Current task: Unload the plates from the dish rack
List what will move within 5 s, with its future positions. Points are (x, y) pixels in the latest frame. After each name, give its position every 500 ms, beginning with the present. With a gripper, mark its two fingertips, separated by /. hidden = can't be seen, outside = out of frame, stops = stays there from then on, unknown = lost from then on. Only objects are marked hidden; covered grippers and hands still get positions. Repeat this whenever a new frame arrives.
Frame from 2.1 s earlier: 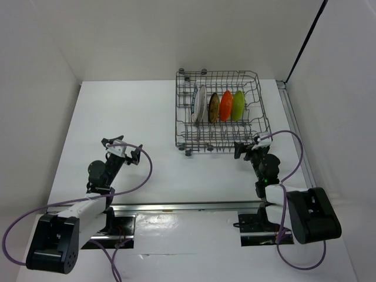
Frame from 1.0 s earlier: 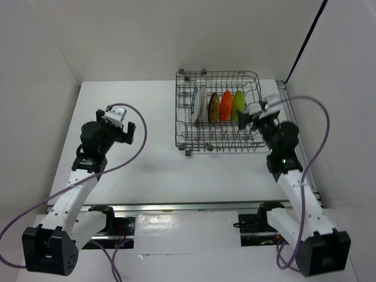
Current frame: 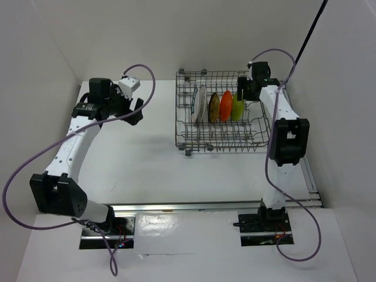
green plate: (238, 106) (239, 105) (221, 79) (190, 79) (162, 105) (156, 113) (144, 120) (146, 133) stops
robot's left gripper: (127, 106)/(142, 116) (130, 86)/(144, 97) (133, 95)/(148, 104) (131, 101)/(148, 102) (134, 113)/(145, 111) (145, 113)/(145, 113) (131, 119)/(131, 119) (136, 134)/(136, 134) (134, 136)/(139, 132) (127, 133)/(138, 128) (126, 130)/(140, 128)
robot's right gripper: (239, 99)/(252, 100) (244, 103)/(244, 103) (244, 75)/(245, 75) (176, 77)/(177, 77) (160, 109)/(161, 109) (160, 111)/(160, 111) (162, 94)/(170, 92) (214, 70)/(227, 72) (216, 85)/(229, 87) (218, 88)/(233, 92) (221, 93)/(236, 96)

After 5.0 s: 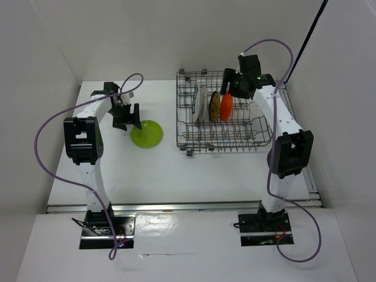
orange plate: (226, 106) (226, 106) (229, 76) (193, 76) (159, 107) (152, 111) (139, 118) (141, 129) (145, 132) stops
robot's left gripper: (127, 130)/(140, 128) (119, 123)/(134, 122) (120, 115)/(136, 116) (137, 105)/(150, 107) (135, 114)/(148, 115) (145, 116)/(146, 116) (127, 121)/(127, 121) (132, 135)/(135, 134) (127, 137)/(138, 136) (123, 127)/(134, 126) (121, 124)/(133, 124)
robot's right gripper: (221, 93)/(236, 96) (227, 110)/(233, 111) (231, 87)/(232, 87) (185, 80)/(187, 80) (158, 114)/(158, 113) (158, 115)/(159, 115) (171, 100)/(179, 100) (186, 85)/(198, 84) (203, 86)/(217, 87) (213, 96)/(224, 97) (222, 103)/(223, 103)

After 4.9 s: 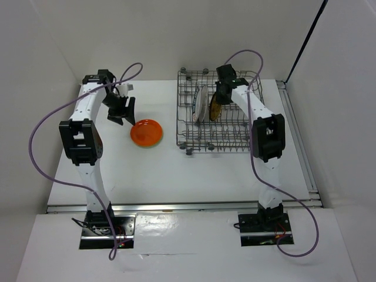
yellow-brown patterned plate: (216, 106) (223, 94) (213, 77) (170, 117) (156, 125) (147, 122) (145, 129) (144, 132) stops
robot's left gripper: (123, 124)/(135, 124) (119, 121)/(131, 122) (129, 117)/(143, 121) (138, 121)/(151, 127) (145, 129)/(145, 129) (136, 124)/(136, 124) (134, 131)/(135, 131) (128, 141)/(138, 140) (123, 135)/(136, 135) (122, 126)/(137, 127) (119, 122)/(135, 123)
robot's right gripper: (220, 104)/(221, 104) (224, 98)/(226, 98) (218, 75)/(220, 75) (167, 121)/(168, 121) (161, 122)/(161, 121) (168, 89)/(174, 86) (188, 78)/(198, 79) (197, 74)/(207, 76) (205, 89)/(213, 91) (201, 96)/(209, 97) (209, 98)/(210, 98)

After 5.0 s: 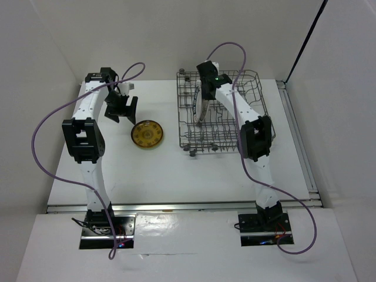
white plate with thin dark rim: (204, 102) (195, 82) (161, 78) (140, 110) (139, 116) (128, 114) (111, 126) (108, 134) stops
white plate with teal lettered rim: (197, 103) (197, 103) (197, 103) (197, 103) (197, 103) (197, 103) (197, 103) (197, 103) (197, 103) (198, 100) (168, 73)
robot's left gripper: (119, 122)/(135, 123) (119, 114)/(134, 116) (122, 98)/(137, 102) (112, 105)/(127, 105) (126, 113)/(128, 113) (124, 114)/(124, 114) (92, 131)/(92, 131) (95, 137)/(97, 135) (88, 147)/(99, 139) (74, 126)/(88, 118) (97, 103)/(111, 102)
robot's right gripper: (209, 98)/(210, 98) (205, 77)/(206, 77) (176, 63)/(177, 63) (147, 107)/(147, 106) (144, 110)/(145, 110) (144, 107)/(148, 106) (171, 83)/(183, 81) (187, 87)/(206, 85) (196, 96)/(205, 95) (202, 95)/(202, 95) (184, 57)/(185, 57)

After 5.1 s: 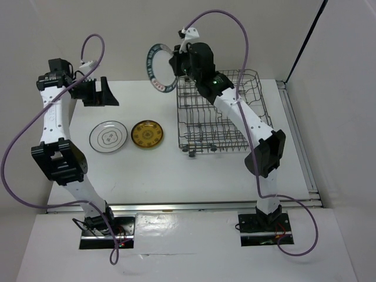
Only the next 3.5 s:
white plate with teal lettered rim: (163, 68) (138, 114) (129, 115) (109, 118) (108, 132) (110, 135) stops
robot's left gripper: (105, 104)/(118, 103) (112, 112)/(125, 110) (124, 113)/(124, 113) (86, 124)/(86, 124) (93, 136)/(96, 134) (87, 142)/(98, 136) (58, 134)/(78, 130) (45, 156)/(67, 149)
robot's right gripper: (171, 61)/(171, 61) (143, 104)/(143, 104) (143, 105)/(145, 105) (150, 95)/(160, 92) (155, 96)/(165, 92) (157, 96)/(168, 92) (189, 101)/(209, 98) (234, 121)/(256, 129)

